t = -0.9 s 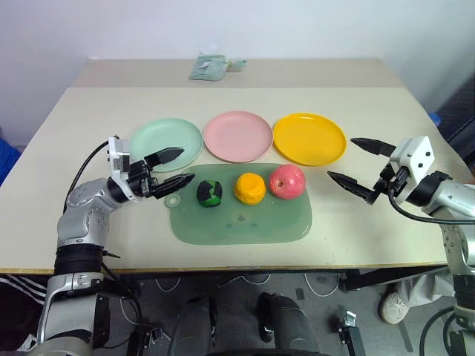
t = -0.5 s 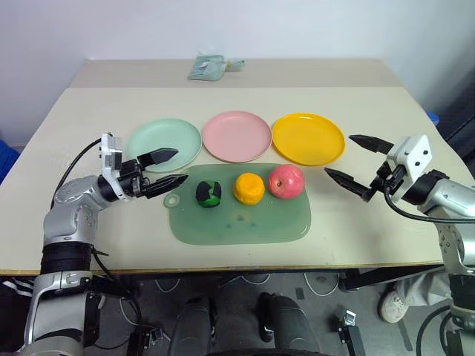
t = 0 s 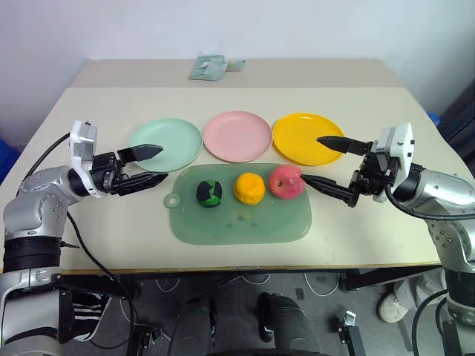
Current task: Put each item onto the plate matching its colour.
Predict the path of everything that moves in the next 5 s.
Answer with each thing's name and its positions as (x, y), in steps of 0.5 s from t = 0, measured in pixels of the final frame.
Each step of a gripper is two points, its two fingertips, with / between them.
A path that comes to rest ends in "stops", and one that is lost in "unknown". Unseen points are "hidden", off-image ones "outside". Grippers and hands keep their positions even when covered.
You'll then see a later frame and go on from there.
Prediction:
green and black ball: (209, 194) (209, 194) (209, 194) (209, 194) (209, 194) (201, 169) (174, 133) (167, 126) (178, 143) (180, 140) (183, 137)
left gripper: (164, 148)/(168, 174) (189, 168)/(191, 197) (204, 172)/(210, 201) (216, 176)/(222, 203) (218, 179)/(223, 202) (209, 157)/(216, 175) (174, 120)/(192, 130) (163, 113)/(185, 121) (163, 118)/(187, 131) (174, 134)/(187, 153) (184, 150)/(186, 175)
right gripper: (315, 139)/(299, 175) (289, 163)/(280, 206) (290, 163)/(278, 205) (290, 162)/(278, 204) (291, 159)/(278, 201) (292, 156)/(278, 198) (293, 131)/(269, 164) (291, 129)/(266, 158) (289, 135)/(265, 163) (288, 144)/(265, 169) (286, 153)/(264, 175)

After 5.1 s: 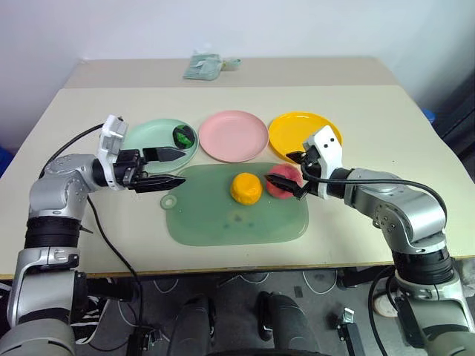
green and black ball: (183, 136) (183, 136) (183, 136) (182, 136) (180, 137) (172, 139) (177, 137) stops
yellow-orange round fruit: (246, 188) (246, 188) (245, 188) (242, 184) (242, 161) (299, 133) (304, 139) stops
pinkish-red apple: (284, 181) (286, 179) (286, 179) (285, 179) (283, 178) (278, 177) (283, 178) (284, 180) (262, 156) (240, 139) (240, 138)
left gripper: (186, 154)/(186, 179) (178, 157)/(180, 183) (173, 160)/(175, 187) (168, 168)/(170, 195) (172, 159)/(176, 187) (182, 133)/(195, 156) (186, 151)/(192, 175) (189, 158)/(194, 185) (182, 149)/(190, 174) (173, 132)/(190, 151) (183, 142)/(192, 167)
right gripper: (286, 155)/(263, 176) (286, 152)/(264, 173) (264, 149)/(246, 177) (244, 167)/(232, 194) (249, 149)/(233, 169) (298, 124)/(286, 134) (295, 128)/(275, 145) (289, 164)/(271, 184) (271, 142)/(252, 159) (251, 131)/(236, 147) (292, 147)/(279, 180)

